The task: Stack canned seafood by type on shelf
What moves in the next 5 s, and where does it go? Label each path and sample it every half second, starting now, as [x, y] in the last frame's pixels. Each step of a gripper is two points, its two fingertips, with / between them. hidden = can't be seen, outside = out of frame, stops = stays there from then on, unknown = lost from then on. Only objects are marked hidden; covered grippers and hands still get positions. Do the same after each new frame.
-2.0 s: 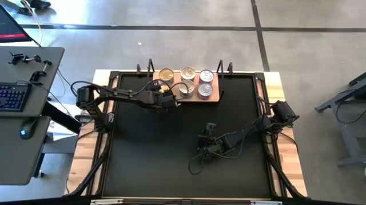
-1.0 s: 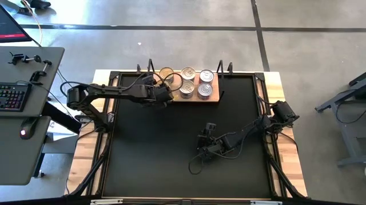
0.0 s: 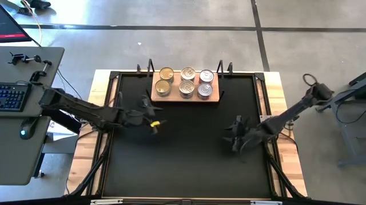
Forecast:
left gripper: [164, 109]/[167, 121] [155, 104]/[158, 115] [146, 100]/[149, 109] [144, 98]/[147, 108] [145, 101]/[146, 111] [145, 105]/[146, 116] [146, 106]/[146, 118] stops
right gripper: [222, 138]/[224, 129] [227, 134]/[226, 125] [232, 130]/[229, 122] [230, 128]/[229, 119] [229, 126]/[228, 118] [229, 120]/[229, 111] stops

